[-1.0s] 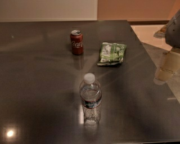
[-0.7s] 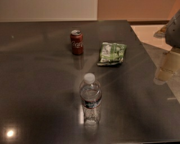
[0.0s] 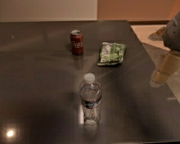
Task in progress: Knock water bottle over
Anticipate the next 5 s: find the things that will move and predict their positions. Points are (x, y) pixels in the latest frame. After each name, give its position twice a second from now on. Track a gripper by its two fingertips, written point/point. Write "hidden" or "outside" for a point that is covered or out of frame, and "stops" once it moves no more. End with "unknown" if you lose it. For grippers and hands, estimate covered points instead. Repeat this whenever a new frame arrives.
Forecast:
clear plastic water bottle: (91, 100) (91, 100) (91, 100) (91, 100) (91, 100) (91, 99) (92, 97) (92, 94) (96, 85) (101, 76) (102, 75)
robot gripper: (149, 38)/(152, 85) (136, 45)/(140, 93) (120, 52)/(127, 100) (107, 58)/(116, 107) (96, 62)/(109, 114) (90, 67)/(103, 117) (88, 73)/(96, 110) (87, 79)/(89, 102) (89, 73)/(91, 92) (91, 65)/(97, 84) (89, 64)/(100, 84)

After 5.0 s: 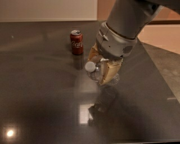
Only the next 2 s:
clear plastic water bottle: (102, 75) (101, 79) (100, 83) (99, 86) (99, 91)
robot gripper: (89, 64)/(100, 84) (86, 72)/(98, 90) (84, 78)/(97, 95) (80, 79)/(99, 101) (72, 72)/(109, 111)

